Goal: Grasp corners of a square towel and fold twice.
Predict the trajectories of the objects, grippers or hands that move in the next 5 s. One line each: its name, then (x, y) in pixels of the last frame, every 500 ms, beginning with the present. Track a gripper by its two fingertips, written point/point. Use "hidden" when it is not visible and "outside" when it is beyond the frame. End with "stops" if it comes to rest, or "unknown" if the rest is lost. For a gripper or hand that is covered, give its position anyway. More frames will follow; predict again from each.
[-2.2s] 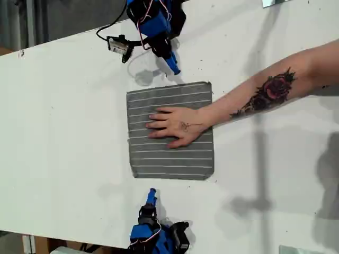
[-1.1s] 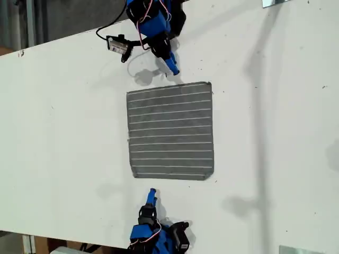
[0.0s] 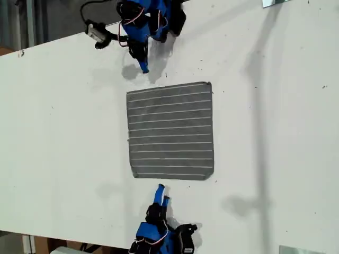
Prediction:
robot's left gripper: (166, 195)/(164, 186) (166, 194)/(159, 184) (164, 194)/(159, 187) (164, 194)/(163, 192) (159, 195)/(158, 192) (157, 195)/(156, 193) (156, 195)/(155, 193) (156, 195)/(155, 193) (171, 186)/(171, 182) (189, 174)/(190, 168) (201, 173)/(203, 166)
robot's right gripper: (145, 69)/(145, 65) (121, 36)/(125, 33) (149, 69)/(152, 65) (171, 70)/(173, 62) (181, 86)/(173, 71) (198, 83)/(188, 69) (200, 86)/(192, 73) (204, 91)/(204, 90) (204, 91)/(204, 91) (207, 96)/(206, 95) (207, 95)/(206, 95)

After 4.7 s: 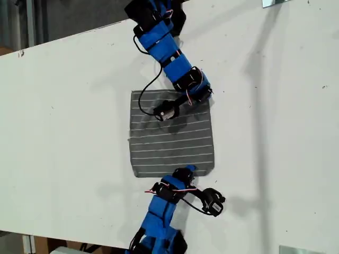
grey striped towel: (172, 132) (172, 132) (173, 132) (174, 132) (178, 132) (168, 134) (155, 135) (138, 134) (133, 134) (140, 134) (143, 135)
robot's left gripper: (193, 173)/(195, 167) (204, 174)/(205, 166) (213, 171)/(214, 165) (215, 167)/(215, 167) (211, 162)/(211, 162) (185, 166)/(185, 166) (153, 172)/(153, 172) (128, 173)/(128, 173) (118, 173)/(118, 173) (136, 170)/(136, 170) (142, 181)/(142, 180)
robot's right gripper: (207, 95)/(207, 95) (207, 95)/(207, 95) (207, 95)/(207, 95) (208, 93)/(208, 92) (204, 90)/(203, 90) (179, 100)/(179, 100) (142, 105)/(142, 105) (117, 102)/(117, 101) (114, 98)/(114, 98) (139, 100)/(139, 100) (146, 97)/(146, 97)

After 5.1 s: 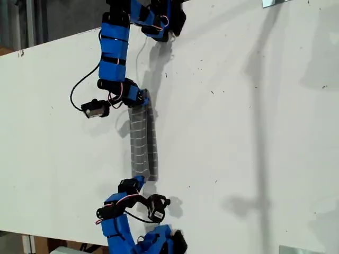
grey striped towel: (144, 135) (144, 135) (145, 135) (146, 135) (146, 133) (140, 116) (140, 108) (140, 110) (142, 121) (142, 124) (143, 126)
robot's left gripper: (143, 180)/(143, 180) (149, 176)/(149, 176) (146, 176)/(147, 167) (143, 184)/(145, 175) (147, 187)/(147, 179) (149, 192)/(148, 185) stops
robot's right gripper: (146, 97)/(146, 97) (152, 97)/(152, 97) (149, 93)/(142, 77) (141, 91)/(135, 74) (141, 89)/(135, 72) (140, 80)/(140, 79) (141, 72)/(141, 71) (133, 90)/(133, 90) (137, 114)/(137, 113) (138, 123)/(137, 123) (137, 127)/(131, 116)

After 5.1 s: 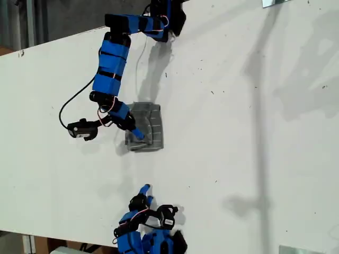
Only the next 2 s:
robot's left gripper: (149, 192)/(148, 185) (150, 192)/(148, 185) (152, 196)/(149, 190) (158, 195)/(158, 193) (159, 195)/(159, 193)
robot's right gripper: (134, 128)/(128, 118) (131, 116)/(127, 104) (152, 79)/(152, 72) (162, 69)/(165, 57) (165, 68)/(166, 60)

